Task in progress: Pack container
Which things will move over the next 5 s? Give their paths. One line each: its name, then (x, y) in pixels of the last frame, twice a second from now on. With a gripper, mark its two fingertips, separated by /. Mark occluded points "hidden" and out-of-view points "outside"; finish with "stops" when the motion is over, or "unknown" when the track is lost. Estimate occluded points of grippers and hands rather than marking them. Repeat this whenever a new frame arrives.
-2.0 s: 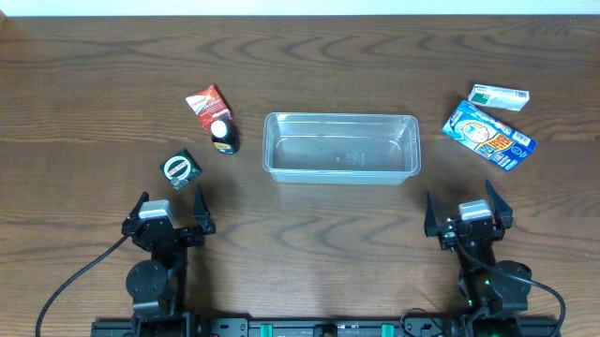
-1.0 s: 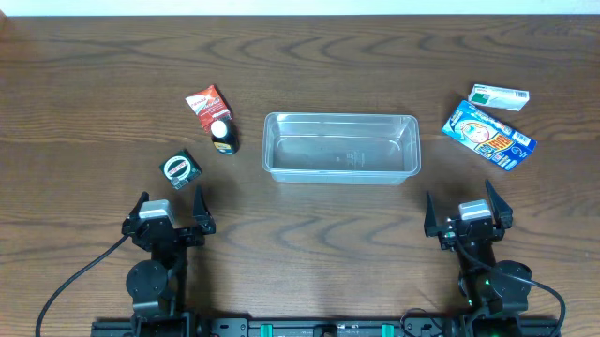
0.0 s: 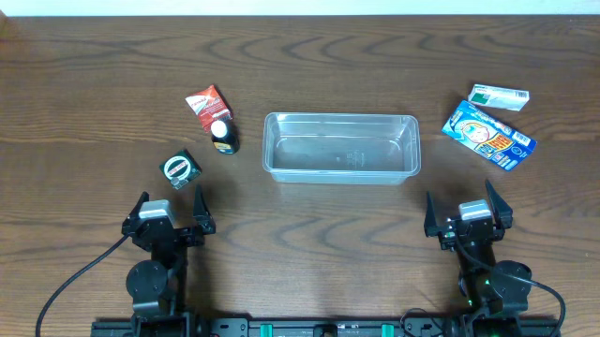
blue printed box: (488, 135) (488, 135) (488, 135) (488, 135) (488, 135) (488, 135) (490, 129) (486, 117) (401, 120) (374, 134) (366, 141)
robot's right gripper: (431, 192)/(484, 182) (430, 192)/(483, 181) (453, 159)/(515, 153) (476, 51)/(533, 48) (469, 94)/(518, 84) (470, 122)/(505, 113) (496, 118)/(497, 118) (508, 89)/(508, 89) (407, 117)/(407, 117) (373, 133)/(373, 133) (363, 140)/(363, 140)

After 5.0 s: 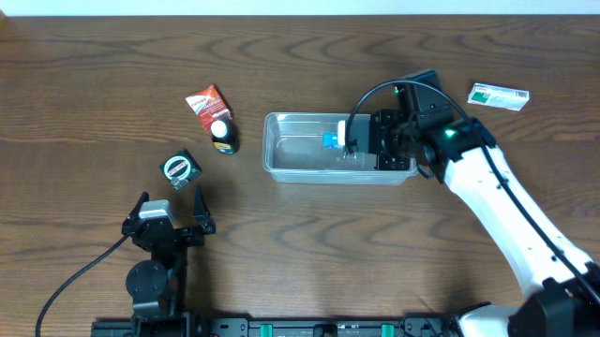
robot's right gripper: (363, 140)/(363, 140) (354, 146)/(354, 146) (363, 141)/(363, 141) (363, 147)/(364, 132) (363, 154)/(365, 139) (364, 137)/(366, 124) (356, 114)/(358, 109) (362, 102)/(362, 102) (366, 107)/(366, 107) (366, 108)/(366, 108) (366, 116)/(366, 116)

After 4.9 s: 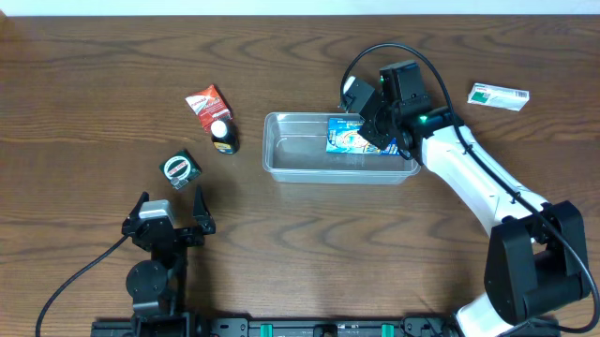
blue printed box: (368, 137) (368, 143) (368, 155) stops
robot's right gripper: (365, 114)/(365, 114) (367, 124)/(367, 124) (362, 138)/(362, 138) (369, 130)/(369, 130) (352, 166)/(383, 133) (399, 118)/(443, 109) (474, 99)/(518, 114) (491, 62)/(537, 78) (473, 71)/(510, 88) (496, 76)/(523, 110) (501, 70)/(525, 105)

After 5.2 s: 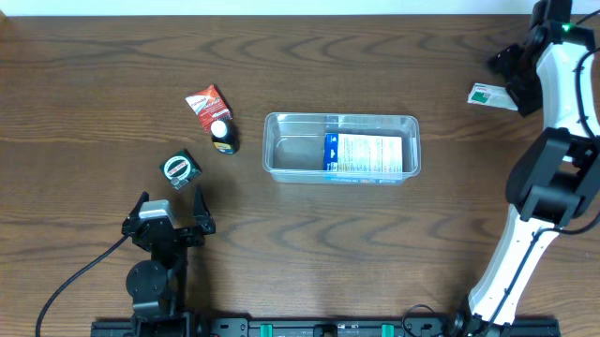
small white and green box: (499, 97) (499, 102) (499, 105) (493, 104) (482, 96) (468, 85) (429, 83) (382, 105) (371, 119) (374, 129) (374, 134)
robot's right gripper: (498, 75)/(521, 109) (494, 92)/(509, 112) (498, 100)/(505, 106) (489, 101)/(500, 108) (483, 103)/(487, 105) (473, 95)/(477, 97) (404, 75)/(407, 73) (373, 111)/(374, 109) (377, 137)/(377, 135) stops

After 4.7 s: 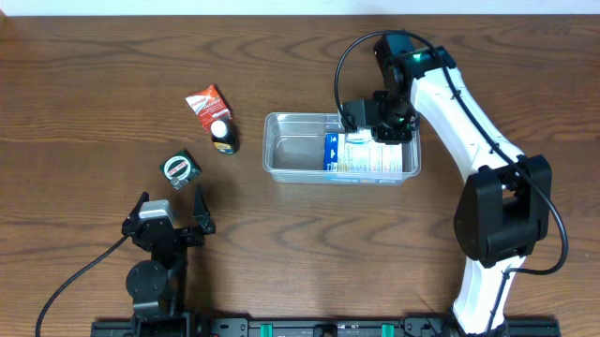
robot's left gripper: (148, 194)/(197, 187) (148, 194)/(197, 187) (148, 194)/(198, 187) (148, 194)/(197, 187) (148, 194)/(197, 187) (148, 194)/(197, 187) (148, 194)/(198, 187) (148, 194)/(197, 187) (161, 201)/(206, 194) (147, 146)/(195, 130) (162, 76)/(203, 60)
robot's right gripper: (378, 138)/(377, 133) (376, 139)/(375, 133) (375, 134)/(374, 128) (375, 136)/(374, 125) (379, 138)/(379, 121) (379, 129)/(381, 80) (440, 70)/(487, 35) (506, 77)/(564, 67) (508, 79)/(566, 72) stops

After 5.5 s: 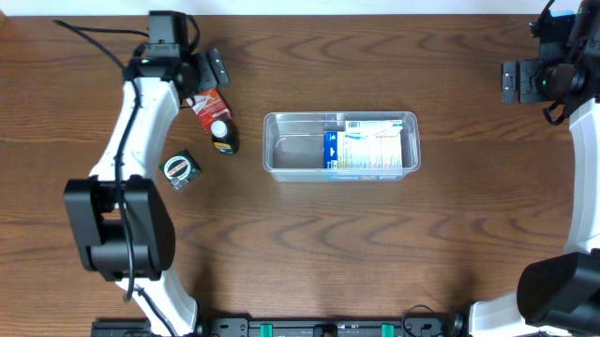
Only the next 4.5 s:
red and white packet: (209, 108) (209, 108) (210, 110) (209, 118) (205, 125) (189, 112) (256, 106) (335, 116) (382, 139) (388, 158)
robot's left gripper: (176, 88)/(217, 72) (183, 109)/(218, 88) (187, 120)/(221, 100) (193, 118)/(215, 105) (193, 121)/(214, 113) (175, 96)/(200, 91) (230, 88)/(255, 95) (328, 103)/(342, 125) (374, 119)/(383, 142) (385, 136)/(388, 159)

